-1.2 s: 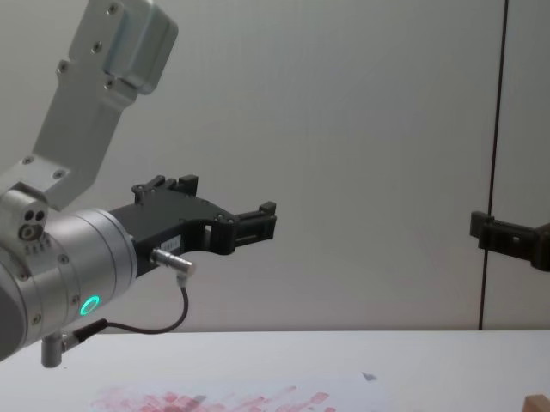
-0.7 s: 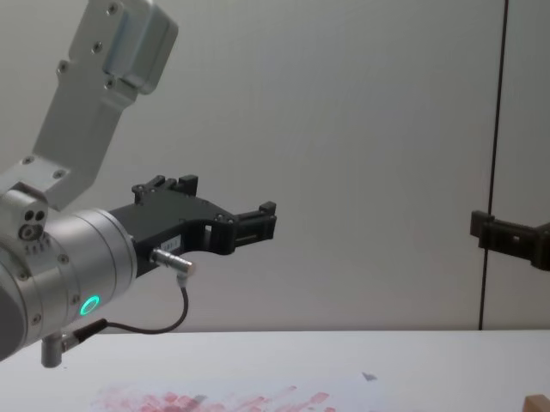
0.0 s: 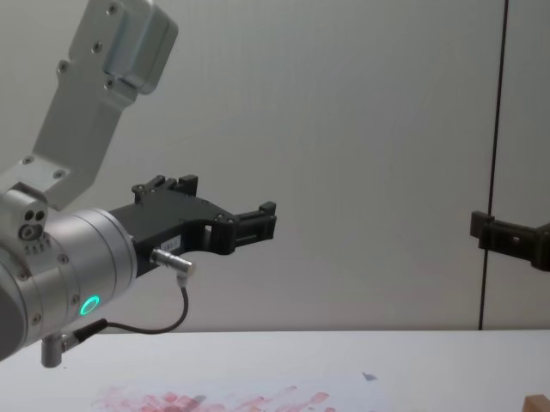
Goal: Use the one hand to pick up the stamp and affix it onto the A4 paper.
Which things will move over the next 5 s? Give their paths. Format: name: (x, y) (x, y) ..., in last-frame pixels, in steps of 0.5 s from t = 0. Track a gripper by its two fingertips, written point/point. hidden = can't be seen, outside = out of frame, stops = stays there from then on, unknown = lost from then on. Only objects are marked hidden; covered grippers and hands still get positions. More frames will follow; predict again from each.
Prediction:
wooden stamp: (540, 407) (540, 407) (540, 407) (540, 407) (540, 407) (540, 407) (540, 407) (538, 406) (514, 380) (440, 347) (339, 358)
right gripper: (476, 223)/(548, 197) (504, 245)/(548, 219) outside outside outside outside (508, 410)/(548, 399) (514, 409)/(548, 401) (494, 374)/(524, 368) (420, 333)/(451, 328) (319, 345)/(351, 338)

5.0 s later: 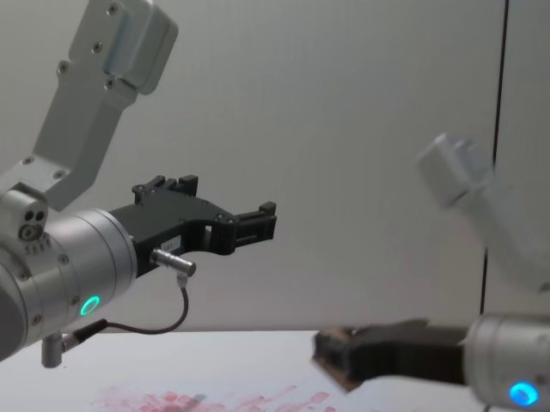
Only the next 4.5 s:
wooden stamp: (339, 358) hidden hidden hidden (492, 365) (511, 374) (539, 389) (542, 397) (546, 405) (548, 409)
right gripper: (319, 345)/(351, 338) (287, 385)/(317, 381) (267, 410)/(296, 410) (352, 388)/(380, 384) (436, 364)/(465, 357) (491, 366)/(520, 356) (520, 380)/(547, 370) outside outside outside

